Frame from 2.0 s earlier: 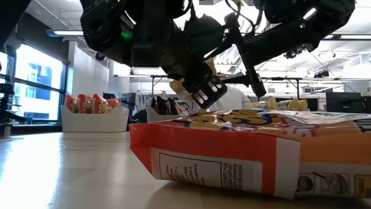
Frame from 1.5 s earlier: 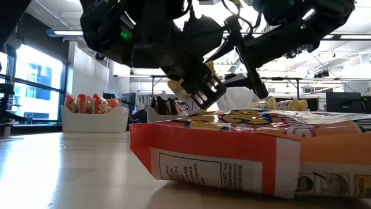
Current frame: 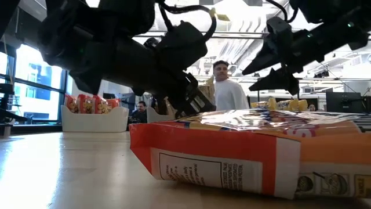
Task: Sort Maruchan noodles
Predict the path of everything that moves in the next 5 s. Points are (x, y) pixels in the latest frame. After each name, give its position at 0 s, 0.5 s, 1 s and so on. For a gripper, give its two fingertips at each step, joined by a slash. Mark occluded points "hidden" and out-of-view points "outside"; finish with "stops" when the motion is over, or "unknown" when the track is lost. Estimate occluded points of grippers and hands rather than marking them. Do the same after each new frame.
yellow noodle packet: (192, 101) hidden hidden (213, 114) (212, 115) (211, 115) (211, 105) (229, 75) (250, 71) (260, 93) (264, 109)
orange Saucy Noods packet: (270, 154) (295, 159) (311, 163) stops
robot's left gripper: (197, 90)/(197, 90) (218, 109)/(218, 109) (220, 119)/(220, 119) (213, 104)/(213, 104) (216, 93)/(216, 93) (222, 95)/(222, 95) (221, 81)/(229, 83) (171, 42)/(170, 39) (151, 36)/(151, 36) (153, 43)/(153, 43) (152, 44)/(152, 44)
robot's right gripper: (242, 74)/(248, 88) (247, 77)/(252, 91) (249, 105)/(264, 124) (217, 100)/(228, 125) (202, 95)/(212, 120) (204, 100)/(211, 116) (205, 100)/(208, 107) (216, 58)/(218, 66) (249, 60)/(253, 61) (254, 94)/(259, 94) (255, 108)/(259, 108)

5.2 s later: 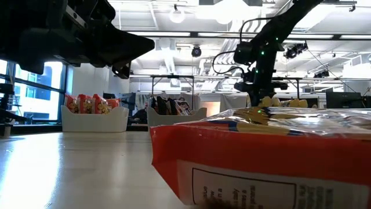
orange Saucy Noods packet: (312, 164) (312, 164) (312, 164) (312, 164) (312, 164) (313, 163) (316, 162) (321, 161) (316, 153) (295, 136) (275, 124)
robot's left gripper: (152, 44)/(152, 44) (152, 44)/(152, 44) (153, 44)/(153, 44) (152, 45)/(152, 45) (164, 67)/(164, 67) (172, 61)/(172, 61) (225, 120)/(222, 118) (233, 138)/(229, 143) (232, 120)/(232, 120) (234, 77)/(234, 77) (237, 75)/(237, 75)
robot's right gripper: (254, 110)/(259, 110) (252, 110)/(262, 109) (255, 87)/(264, 86) (252, 82)/(252, 82) (241, 79)/(241, 79) (245, 77)/(245, 77) (247, 79)/(247, 79) (247, 79)/(247, 79) (245, 68)/(245, 68) (280, 57)/(271, 78) (298, 73)/(276, 119)

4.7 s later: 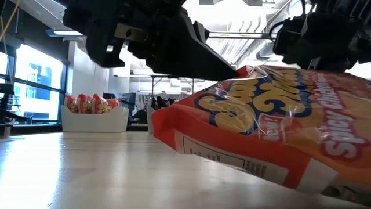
orange Saucy Noods packet: (287, 128) (264, 120) (240, 112) (224, 105) (214, 103) (203, 96) (180, 89) (152, 77) (138, 67) (133, 68) (114, 63)
robot's left gripper: (235, 76)/(235, 76) (235, 76)/(235, 76) (233, 77)/(233, 77) (234, 47)/(234, 47) (233, 47)/(233, 47) (215, 21)/(214, 17) (164, 35)/(155, 8) (173, 37)/outside (155, 60)/(143, 19) (143, 66)/(137, 51) (122, 52)/(118, 43)
robot's right gripper: (287, 62)/(274, 98) (306, 77)/(275, 130) (286, 49)/(256, 110) (271, 58)/(243, 106) (263, 85)/(242, 118) (256, 81)/(241, 100) (240, 75)/(226, 90) (199, 65)/(190, 78) (176, 54)/(171, 66) (172, 63)/(170, 76) (186, 70)/(184, 75)

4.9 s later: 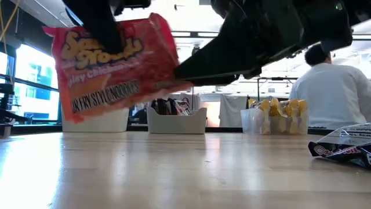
orange Saucy Noods packet: (116, 65) (108, 58) (114, 74) (114, 85) (113, 95) (114, 95) (114, 95) (112, 95) (111, 101) (113, 103) (116, 104)
robot's left gripper: (125, 64)/(120, 54) (111, 58)/(114, 54) (113, 72)/(118, 71) (112, 92)/(117, 91) (111, 93)/(116, 93) (111, 94)/(116, 93) (112, 93)/(117, 93) (109, 94)/(115, 94) (110, 101)/(115, 100) (115, 100)/(121, 99) (118, 100)/(122, 99)
robot's right gripper: (176, 75)/(176, 83) (205, 98)/(205, 97) (197, 99)/(197, 99) stops

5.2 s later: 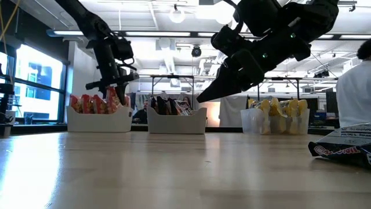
orange Saucy Noods packet: (117, 105) (119, 107) (121, 109) (118, 109) (113, 112) stops
black Fire Noodles packet: (362, 146) (362, 146) (362, 146) (362, 146) (362, 146) (362, 146) (362, 146) (362, 146) (341, 146) (319, 146) (320, 146)
robot's left gripper: (117, 105)/(122, 104) (117, 105)/(125, 104) (121, 87)/(128, 85) (122, 98)/(122, 98) (118, 103)/(118, 103) (120, 75)/(120, 75) (143, 42)/(143, 42) (150, 52)/(150, 52) (167, 77)/(166, 75) (220, 120)/(218, 114) (236, 128)/(235, 122)
robot's right gripper: (198, 101)/(198, 101) (198, 101)/(198, 101) (198, 101)/(198, 101) (199, 103)/(199, 103) (199, 103)/(199, 103) (201, 102)/(201, 102) (295, 99)/(295, 99) outside outside (324, 139)/(324, 139) (305, 131)/(305, 131)

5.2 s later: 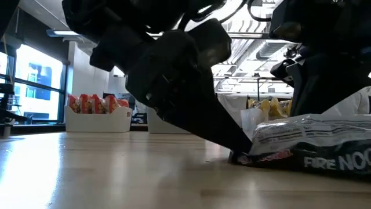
black Fire Noodles packet: (322, 145) (325, 140) (327, 115) (325, 100) (320, 102) (314, 104) (294, 106) (213, 106) (196, 91) (196, 91) (198, 78)
robot's left gripper: (244, 148)/(246, 148) (250, 157)/(250, 157) (285, 86)/(285, 85) (292, 59)/(292, 59) (294, 47)/(294, 47) (295, 36)/(295, 35) (203, 58)/(201, 48) (169, 96)/(163, 89) (166, 77)/(160, 70) (181, 82)/(174, 70) (184, 81)/(175, 70)
robot's right gripper: (298, 126)/(298, 126) (314, 93)/(307, 93) outside/(343, 67) outside/(339, 86) (369, 119)/(343, 109) (348, 111)/(341, 108) (319, 108)/(318, 107) (235, 89)/(234, 88) (200, 76)/(199, 76) (193, 74)/(192, 73) (192, 71)/(191, 71)

